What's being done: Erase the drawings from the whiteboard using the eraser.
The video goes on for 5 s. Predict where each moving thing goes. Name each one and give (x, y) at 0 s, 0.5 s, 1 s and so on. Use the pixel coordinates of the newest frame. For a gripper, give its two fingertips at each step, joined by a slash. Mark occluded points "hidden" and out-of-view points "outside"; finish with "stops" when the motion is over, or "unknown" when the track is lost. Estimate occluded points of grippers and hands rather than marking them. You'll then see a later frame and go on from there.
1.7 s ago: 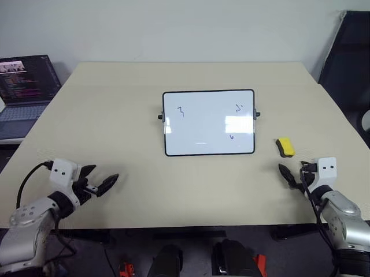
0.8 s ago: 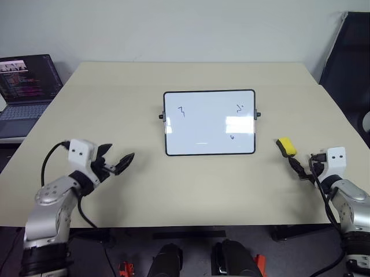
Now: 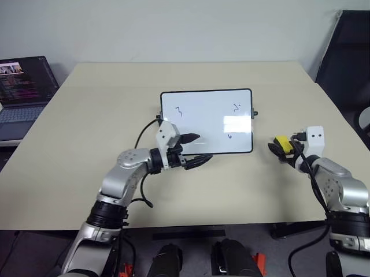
yellow and black eraser: (283, 145) (283, 145) (283, 145) (277, 138) (271, 130) (242, 133) (237, 135) (234, 137) (230, 137) (237, 141) (246, 141)
left gripper: (201, 136)/(213, 155) (201, 138)/(213, 158) (201, 140)/(214, 160) (199, 141)/(214, 160) (197, 143)/(213, 159) (193, 143)/(211, 158) (194, 143)/(211, 158) (194, 142)/(211, 157) (194, 140)/(211, 156) stops
right gripper: (268, 144)/(291, 138) (270, 144)/(291, 139) (272, 144)/(290, 140) (268, 137)/(283, 133) (262, 129)/(277, 126) (233, 130)/(248, 128) (229, 133)/(243, 131) (226, 135)/(240, 132) (223, 138)/(236, 133) (231, 143)/(242, 136) (239, 141)/(251, 136)

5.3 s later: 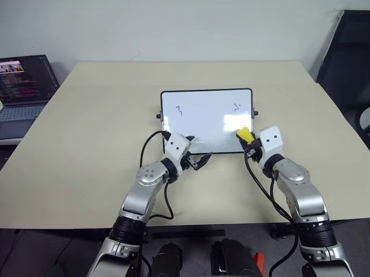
yellow and black eraser: (246, 137) (245, 129) (239, 111) (238, 107) (237, 116) (239, 106) (239, 112) (238, 123) (230, 121) (222, 120) (207, 116)
left gripper: (195, 137)/(212, 152) (202, 121)/(222, 136) (205, 118)/(224, 134) (204, 119)/(223, 135) (202, 121)/(221, 137) (201, 122)/(221, 137) (200, 122)/(220, 138) (198, 123)/(217, 138) (182, 124)/(203, 137) (167, 125)/(189, 135) (163, 127)/(185, 135)
right gripper: (237, 136)/(251, 132) (235, 128)/(250, 125) (230, 112)/(244, 107) (230, 108)/(243, 103) (229, 117)/(242, 112) (232, 108)/(245, 103) (231, 112)/(245, 108) (229, 122)/(245, 119) (221, 121)/(236, 118) (213, 120)/(227, 116) (198, 117)/(212, 111)

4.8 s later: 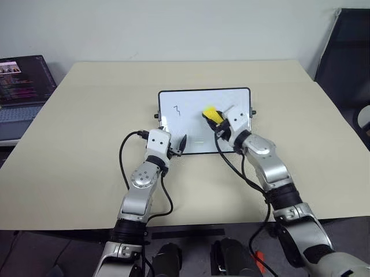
yellow and black eraser: (213, 116) (198, 116) (186, 112) (187, 108) (188, 104) (183, 109) (185, 114) (189, 115) (183, 114) (184, 109) (184, 107)
left gripper: (164, 126)/(186, 134) (161, 128)/(183, 137) (160, 129)/(182, 138) (159, 129)/(181, 138) (158, 128)/(180, 137) (158, 128)/(180, 137) (158, 128)/(180, 137) (158, 127)/(180, 136) stops
right gripper: (203, 116)/(219, 111) (190, 117)/(203, 111) (180, 114)/(190, 107) (181, 111)/(191, 103) (182, 107)/(193, 100) (177, 111)/(188, 104) (179, 116)/(190, 108) (183, 118)/(193, 110) (177, 117)/(188, 109) (178, 111)/(189, 104) (178, 110)/(189, 102)

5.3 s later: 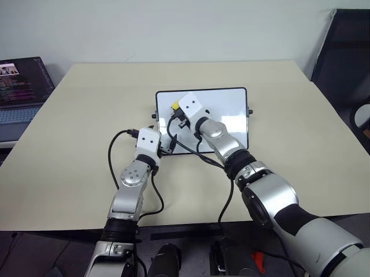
yellow and black eraser: (181, 109) (176, 111) (176, 116) (184, 117) (200, 113) (238, 117) (280, 130) (286, 140) (285, 144) (283, 148) (282, 152)
left gripper: (154, 125)/(176, 134) (146, 129)/(169, 137) (145, 129)/(169, 136) (148, 127)/(172, 136) (155, 126)/(178, 136) (178, 126)/(197, 142) (215, 137)/(229, 159) (224, 145)/(235, 169) (218, 142)/(230, 165) (209, 136)/(222, 158) (199, 130)/(214, 151)
right gripper: (175, 111)/(186, 103) (169, 114)/(180, 106) (170, 119)/(181, 111) (177, 119)/(189, 112) (194, 115)/(205, 108) (231, 118)/(244, 112) (272, 131)/(287, 126) (277, 138)/(293, 135) (275, 139)/(293, 137) (274, 139)/(295, 138) (273, 140)/(297, 139)

